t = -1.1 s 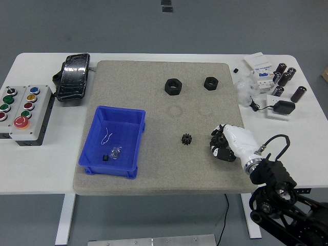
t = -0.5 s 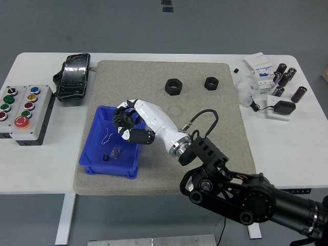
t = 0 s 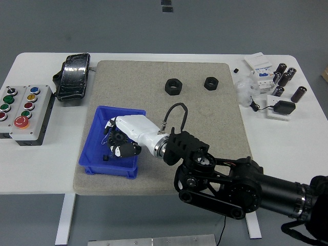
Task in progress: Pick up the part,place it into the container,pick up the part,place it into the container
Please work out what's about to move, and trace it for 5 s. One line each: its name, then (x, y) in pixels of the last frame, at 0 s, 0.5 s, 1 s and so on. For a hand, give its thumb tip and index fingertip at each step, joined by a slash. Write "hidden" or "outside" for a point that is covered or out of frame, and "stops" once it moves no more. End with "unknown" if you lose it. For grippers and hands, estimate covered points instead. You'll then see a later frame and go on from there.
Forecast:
large black gear: (118, 138) (106, 141) (106, 144) stops
small black gear: hidden hidden (187, 139) (187, 139) (187, 137) (150, 126) (118, 135) (121, 156) (124, 160) stops
white and black robot hand: (112, 148)/(106, 131) (112, 146)/(108, 120) (162, 142)/(162, 120) (180, 145)/(181, 132) (182, 142)/(182, 134) (146, 132)/(146, 122) (111, 130)/(106, 121) (119, 119)/(112, 108) (166, 97)/(161, 80) (235, 94)/(238, 79) (214, 96)/(207, 86)

